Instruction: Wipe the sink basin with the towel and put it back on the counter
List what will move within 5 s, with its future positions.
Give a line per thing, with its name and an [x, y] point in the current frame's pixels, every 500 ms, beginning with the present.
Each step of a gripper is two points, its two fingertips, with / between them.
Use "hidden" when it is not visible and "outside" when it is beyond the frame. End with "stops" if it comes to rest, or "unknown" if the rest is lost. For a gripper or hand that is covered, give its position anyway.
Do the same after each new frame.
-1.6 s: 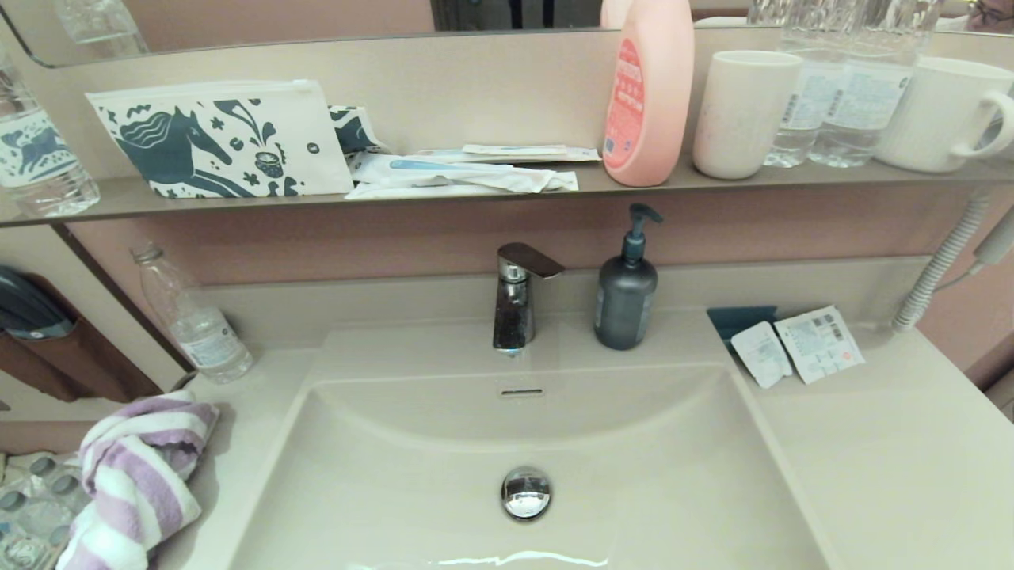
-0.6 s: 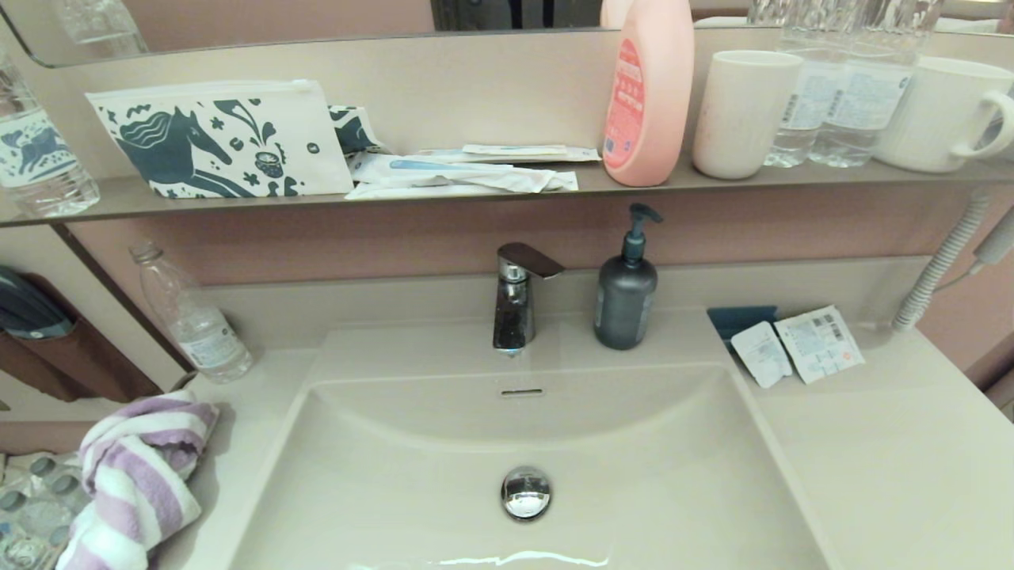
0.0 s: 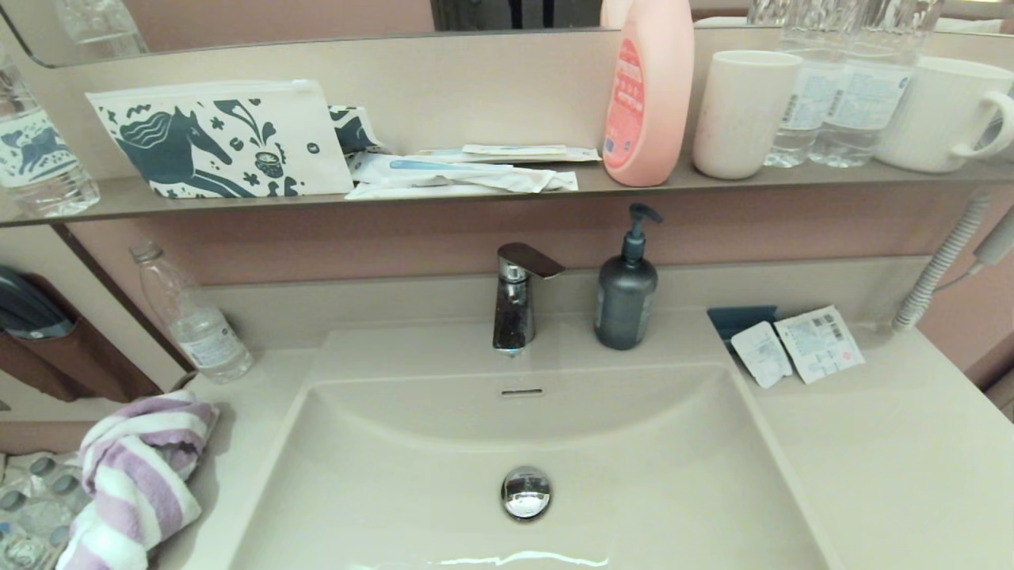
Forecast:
robot's right gripper: outside outside outside [961, 416]/[962, 415] [756, 342]/[757, 341] [627, 321]/[628, 321] [559, 306]/[560, 306] [534, 290]/[535, 289] [525, 264]/[526, 264] [523, 244]/[525, 243] [532, 246]/[533, 246]

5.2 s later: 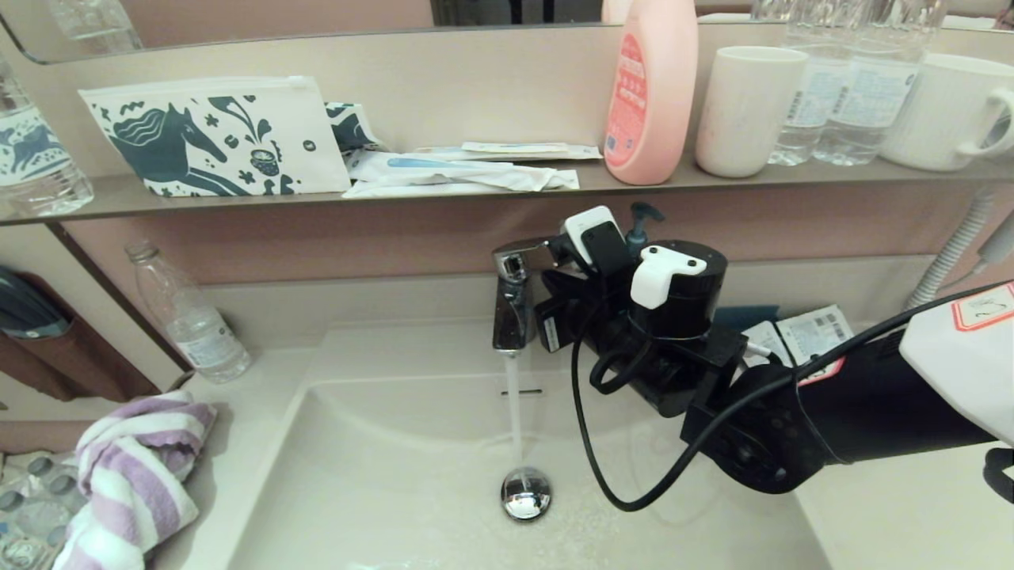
robot's right gripper: [539, 266]/[540, 265] [526, 236]/[527, 235] [510, 206]/[511, 205] [501, 221]/[502, 221] [518, 253]/[519, 252] [517, 259]/[518, 258] [518, 218]/[519, 218] [527, 215]/[528, 214] [527, 244]/[528, 244] [552, 238]/[554, 237] [683, 276]/[685, 275]

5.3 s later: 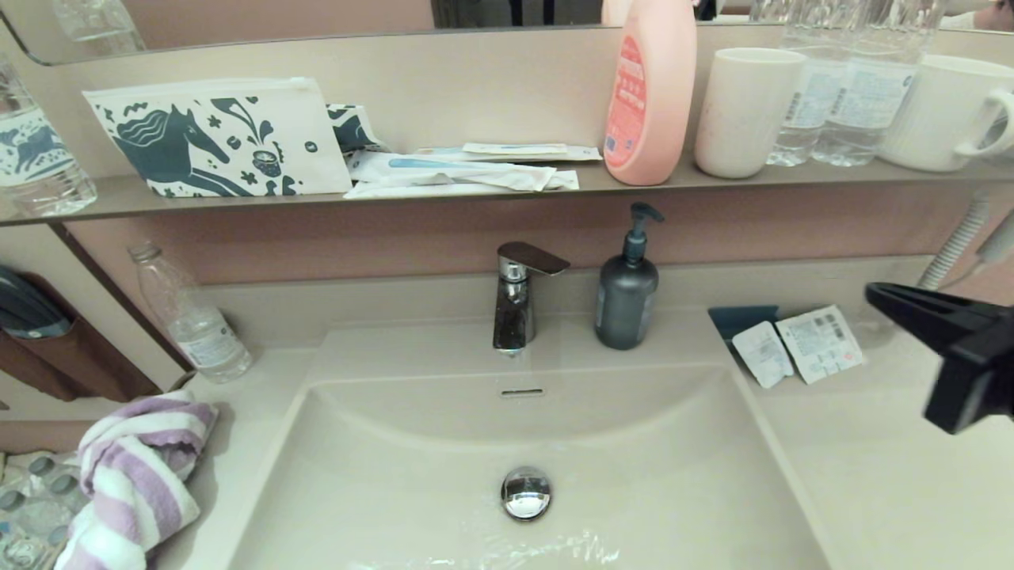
robot's right gripper: [850, 281]/[852, 280] outside outside outside outside outside outside outside stops

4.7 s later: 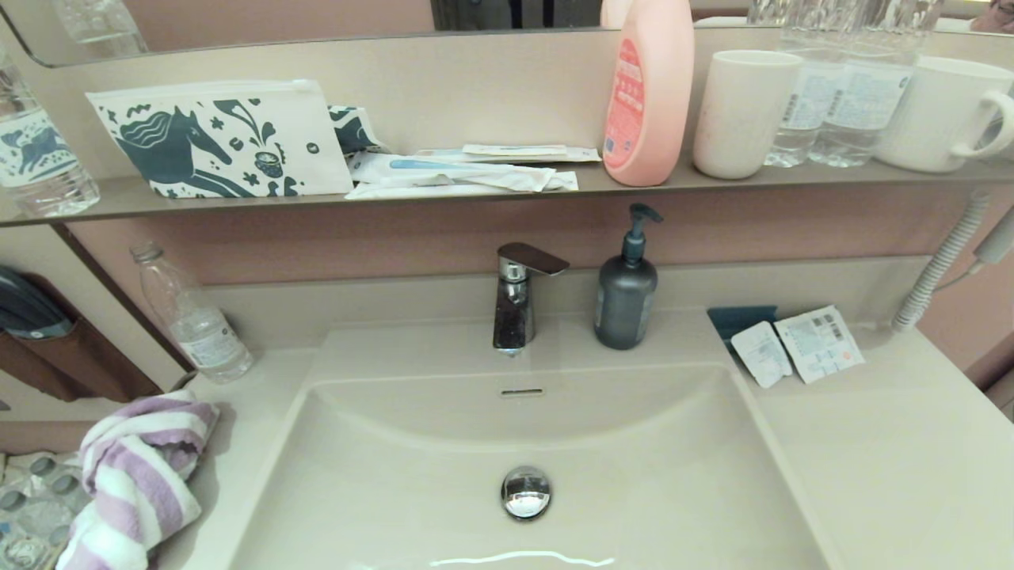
robot's left gripper: outside outside outside [37, 566]/[39, 565] outside [78, 552]/[81, 552] [96, 464]/[161, 458] [69, 457]/[170, 447] [79, 461]/[181, 448] [105, 455]/[201, 444] [138, 452]/[185, 446]

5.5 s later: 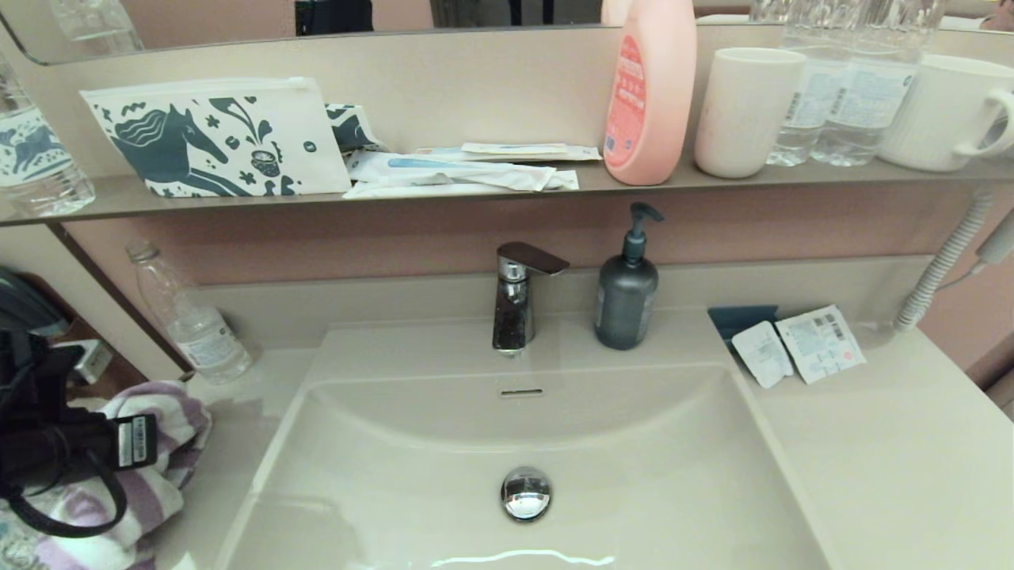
purple and white striped towel: [120, 478] [98, 473] [149, 466] [307, 486] [464, 506] [588, 524] [640, 535] hidden hidden hidden hidden
robot's left gripper: [136, 441]/[141, 440] [67, 440]/[73, 438] [171, 420]/[176, 418] [391, 425]/[396, 423] [548, 502]/[554, 501] [645, 463]/[651, 462] [664, 528]/[669, 527] outside outside outside outside

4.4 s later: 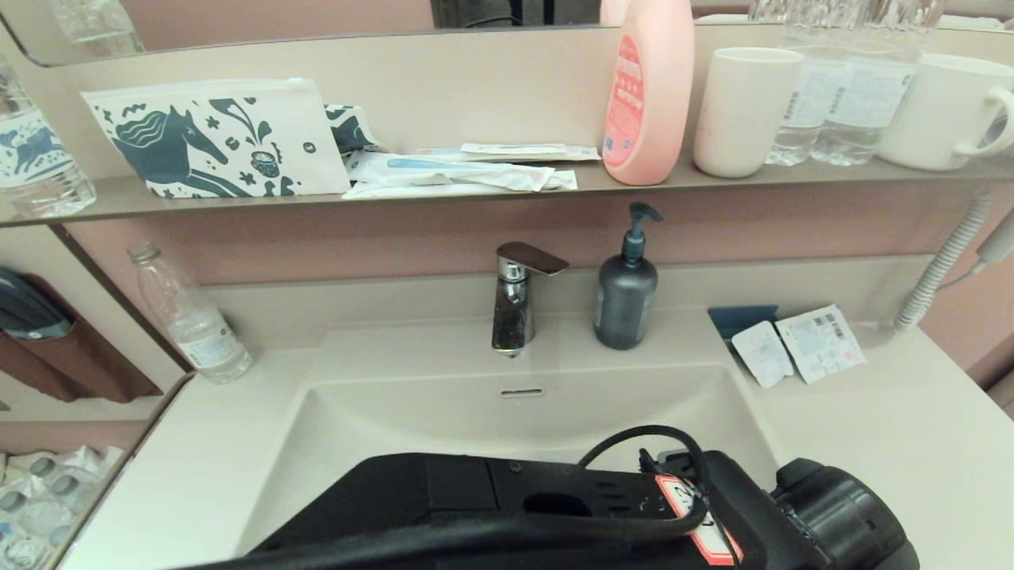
purple and white striped towel: hidden hidden hidden [479, 549] [452, 542] [421, 523] [417, 511] [449, 512] [488, 513] [528, 513] [511, 513]
robot's left gripper: outside outside outside outside [455, 568]/[459, 568] [410, 520]/[414, 520] [432, 472]/[435, 473] [506, 475]/[510, 475] [568, 473]/[572, 473] [608, 524]/[612, 524] outside

